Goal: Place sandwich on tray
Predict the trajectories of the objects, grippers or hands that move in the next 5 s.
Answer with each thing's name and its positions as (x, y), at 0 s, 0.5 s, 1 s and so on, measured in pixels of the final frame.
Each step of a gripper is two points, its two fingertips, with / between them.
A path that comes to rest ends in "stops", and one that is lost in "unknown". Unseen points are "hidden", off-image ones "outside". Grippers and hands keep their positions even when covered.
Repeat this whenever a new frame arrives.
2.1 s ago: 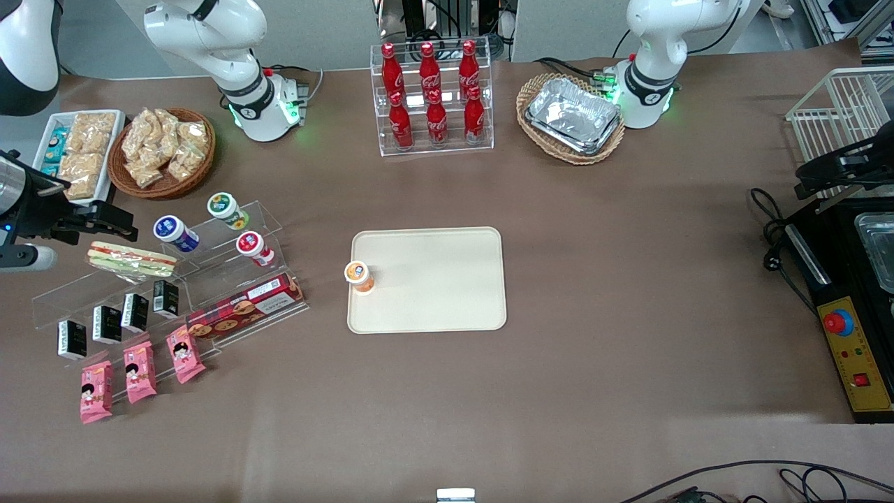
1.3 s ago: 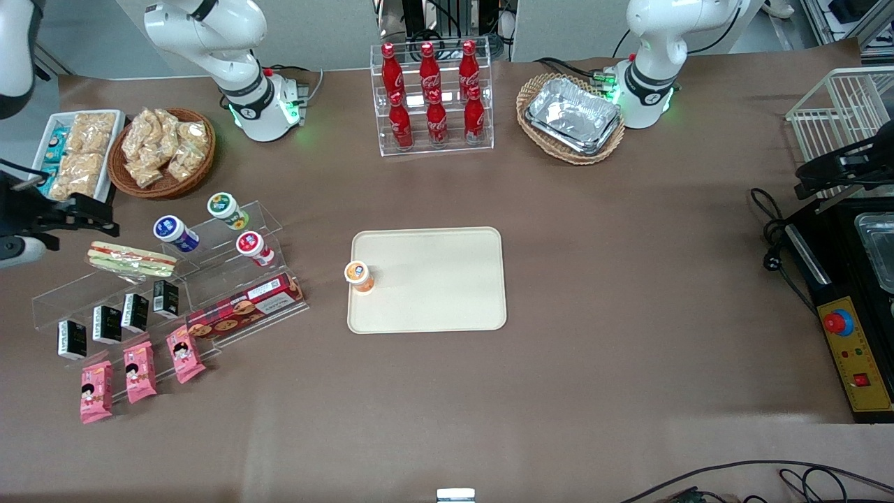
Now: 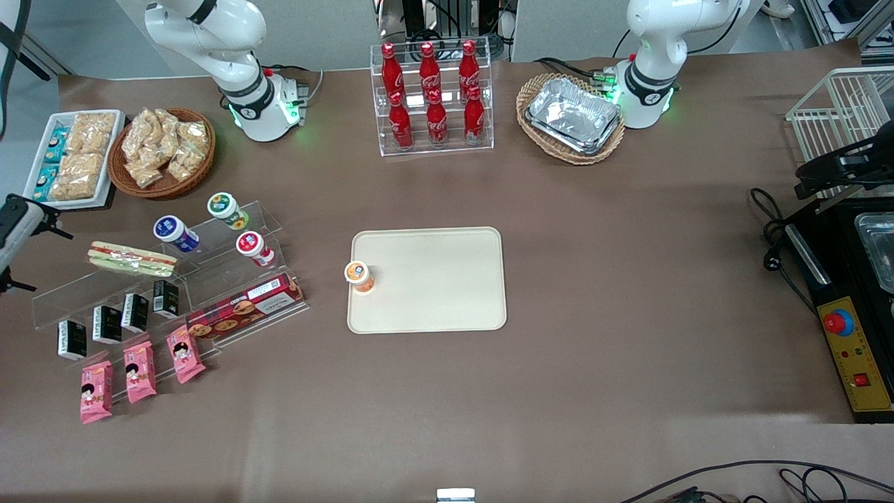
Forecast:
gripper: (33, 284)/(67, 237) (58, 287)/(80, 239) (70, 283)/(87, 237) (81, 282)/(94, 237) (93, 283)/(104, 240) (85, 279)/(97, 238) (96, 271)/(108, 231) (105, 268)/(120, 229) (113, 265)/(124, 237) (116, 262)/(121, 247) (91, 260)/(95, 252)

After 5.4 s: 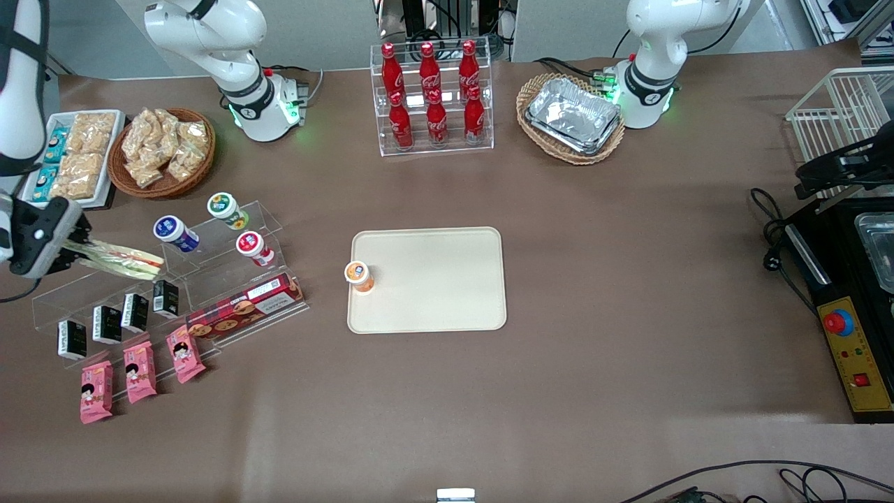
wrapped triangular sandwich: (120, 260) (190, 248) (259, 237) (329, 225) (381, 225) (415, 233) (417, 255) (420, 273) (425, 285) (430, 298) (429, 303)
gripper: (93, 256)/(97, 248) (156, 251)/(162, 244) (232, 235)/(240, 230) (316, 204)/(325, 203) (384, 199)/(392, 202) (414, 219)/(420, 224) (417, 241)/(421, 248) (425, 273)/(427, 280) (438, 301)/(438, 308) (436, 300)/(436, 308) (432, 297)/(432, 304)

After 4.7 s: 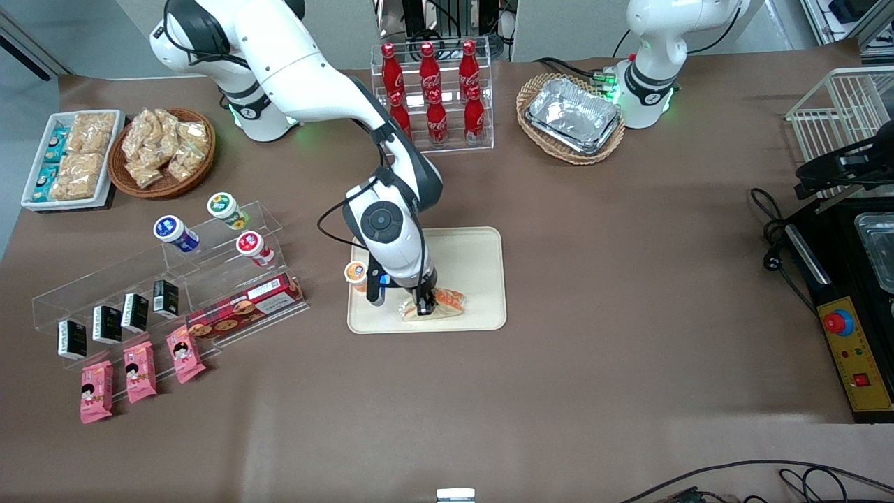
gripper: (434, 298)/(434, 305) (430, 297)/(430, 306) (427, 287)/(427, 318) (426, 281)/(427, 317) (424, 273)/(425, 310) (422, 261)/(425, 300) (418, 239)/(428, 279) (394, 216)/(419, 250) (338, 202)/(374, 227) (270, 200)/(313, 215) (188, 216)/(235, 221)

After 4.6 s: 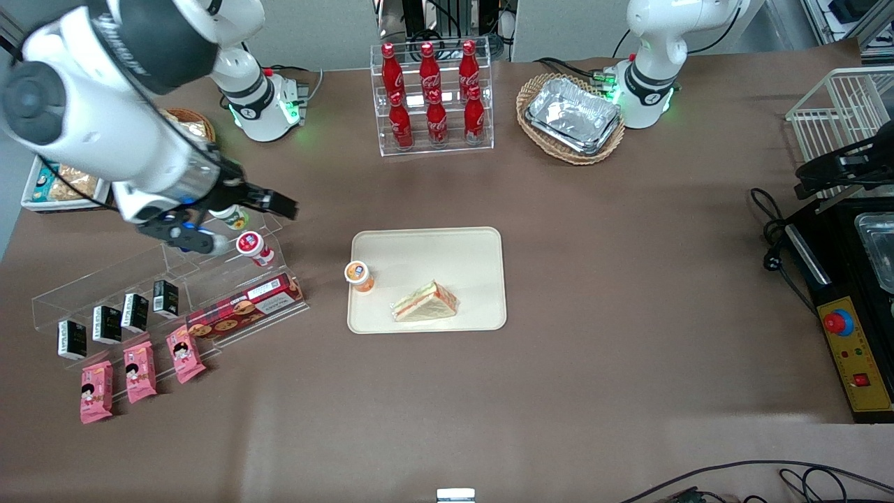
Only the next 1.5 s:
gripper: (249, 202)/(293, 214) (162, 223)/(209, 225) (66, 248)/(120, 244) (49, 253)/(103, 250)

